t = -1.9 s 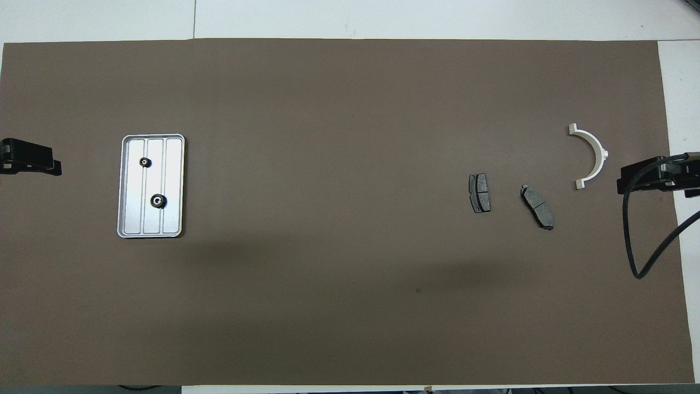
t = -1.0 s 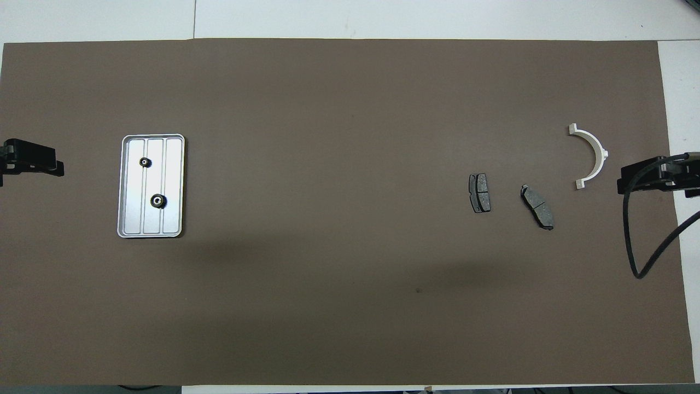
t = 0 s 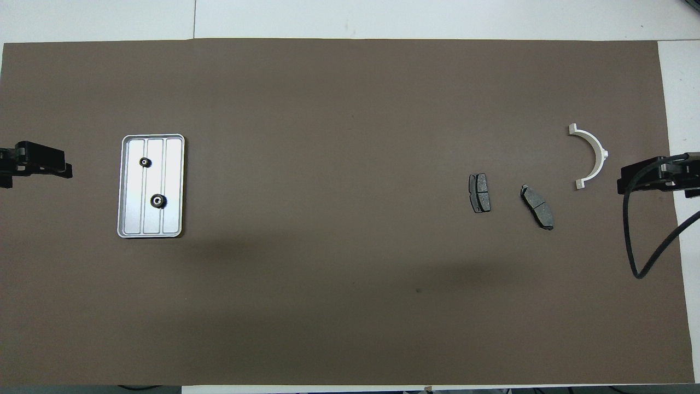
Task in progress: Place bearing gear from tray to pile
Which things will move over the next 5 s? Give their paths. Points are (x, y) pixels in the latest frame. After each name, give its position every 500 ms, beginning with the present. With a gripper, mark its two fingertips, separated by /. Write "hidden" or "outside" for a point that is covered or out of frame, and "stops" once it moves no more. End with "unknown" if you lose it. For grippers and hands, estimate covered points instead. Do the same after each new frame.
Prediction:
robot's left gripper: (76, 171)/(21, 181) (111, 175)/(62, 183) (141, 189)/(98, 196) (161, 196)/(121, 202) (168, 196)/(130, 202) (169, 198)/(137, 204) (170, 198)/(139, 203) (169, 198)/(145, 202) (165, 198)/(151, 200) (192, 177)/(177, 181) (275, 177)/(260, 184)
robot's right gripper: (688, 190)/(623, 186) (688, 190)/(623, 186) (688, 190)/(624, 186) (689, 190)/(625, 186) (688, 189)/(624, 186) (687, 188)/(623, 185) (687, 188)/(623, 185) (685, 190)/(622, 187) (689, 191)/(626, 187) (689, 189)/(626, 185) outside/(638, 175)

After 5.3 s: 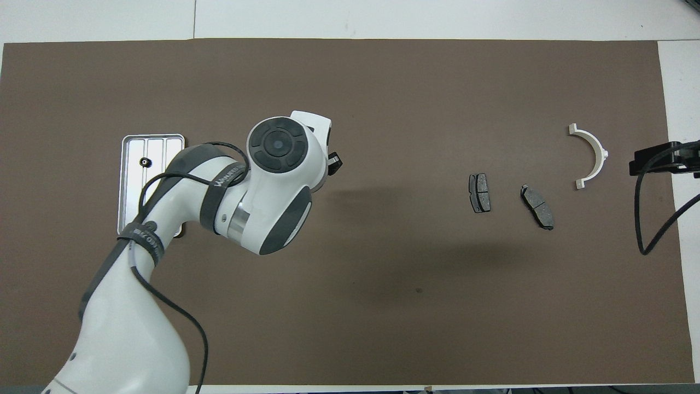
robot's left gripper: (315, 177)/(302, 184) (356, 183)/(344, 190) (358, 179)/(346, 187) (362, 181)/(350, 189) (363, 182)/(350, 191) (362, 166)/(333, 188) (305, 144)/(272, 166) (219, 134)/(184, 145) (169, 142)/(135, 145) (157, 155)/(125, 157) (156, 161)/(128, 163)
robot's right gripper: (697, 171)/(636, 169) (685, 167)/(626, 165) (679, 167)/(621, 165) (675, 168)/(617, 167) (670, 172)/(613, 171) (662, 171)/(607, 170) (617, 144)/(564, 145) (494, 118)/(447, 116) (405, 157)/(359, 155) (378, 176)/(337, 177) (379, 184)/(340, 185)

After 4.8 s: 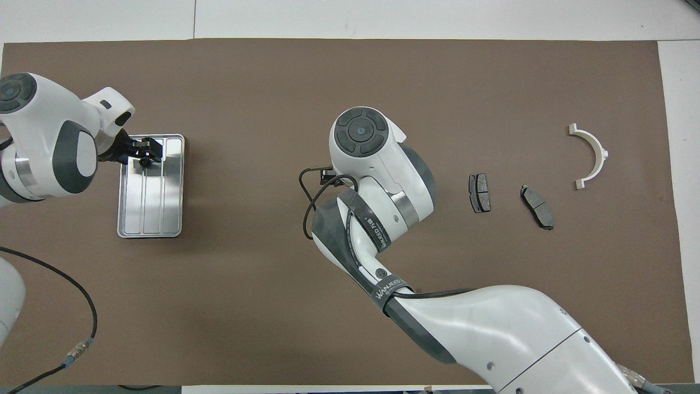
robot's left gripper: (156, 157)/(125, 159) (157, 164)/(129, 166) (156, 160)/(129, 163) (156, 161)/(131, 163) (155, 161)/(132, 163) (152, 162)/(136, 163) (149, 162)/(140, 163) (151, 156)/(141, 157) (209, 146)/(200, 150) (293, 160)/(284, 164) (336, 182)/(327, 187)
robot's right gripper: (378, 181)/(339, 183) (380, 187)/(342, 188) (378, 185)/(340, 186) (378, 187)/(341, 188) (378, 187)/(341, 188) (369, 188)/(350, 189) (368, 186)/(354, 186) (446, 136)/(431, 136) (601, 130)/(585, 133) (579, 136)/(565, 139) (565, 143)/(551, 146)

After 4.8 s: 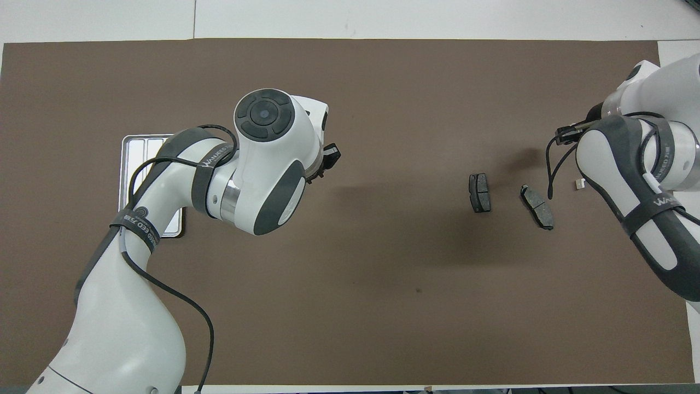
robot's left gripper: (322, 175)/(313, 180) (351, 186)/(343, 191) (353, 183)/(345, 188) (351, 185)/(343, 190) (351, 184)/(340, 191) (338, 154)/(306, 176) (239, 125)/(199, 150) (161, 138)/(114, 160) (79, 158)/(26, 180) (93, 179)/(40, 198) (93, 174)/(40, 191)
robot's right gripper: (572, 138)/(557, 141) (559, 148)/(545, 151) (555, 150)/(542, 153) (563, 148)/(535, 154) (566, 137)/(534, 143) (567, 133)/(534, 138) (467, 166)/(431, 164) (378, 200)/(342, 197) (370, 186)/(337, 184) (364, 188)/(332, 187) (364, 188)/(333, 188)

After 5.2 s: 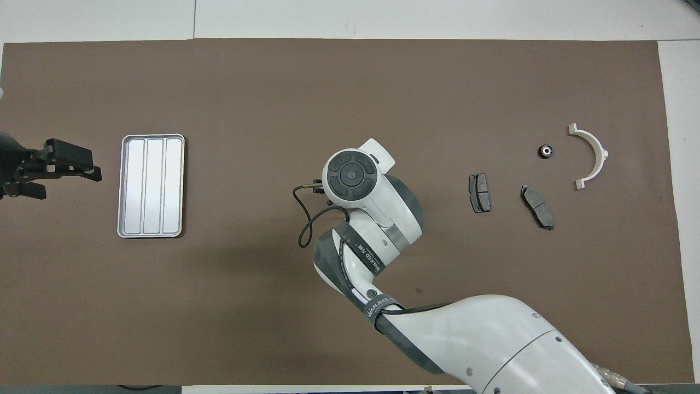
robot's right gripper: (364, 189)/(333, 189) (364, 188)/(333, 188) (364, 189)/(334, 189) (355, 188)/(343, 188) (368, 174)/(359, 174) (485, 122)/(474, 124) (534, 130)/(523, 132) (523, 146)/(513, 148) (520, 154)/(511, 155) (521, 155)/(509, 157) (543, 145)/(504, 151)

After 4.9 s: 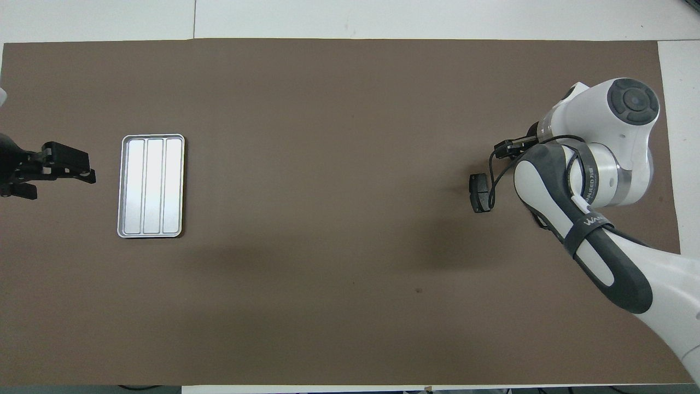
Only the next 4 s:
robot's right gripper: (533, 149)/(502, 154) (573, 135)/(528, 140) (651, 145)/(592, 152) (680, 155)/(614, 162) (674, 168)/(610, 174) (675, 179)/(611, 184) (672, 185)/(609, 189) (682, 192)/(619, 193) (685, 193)/(622, 192)

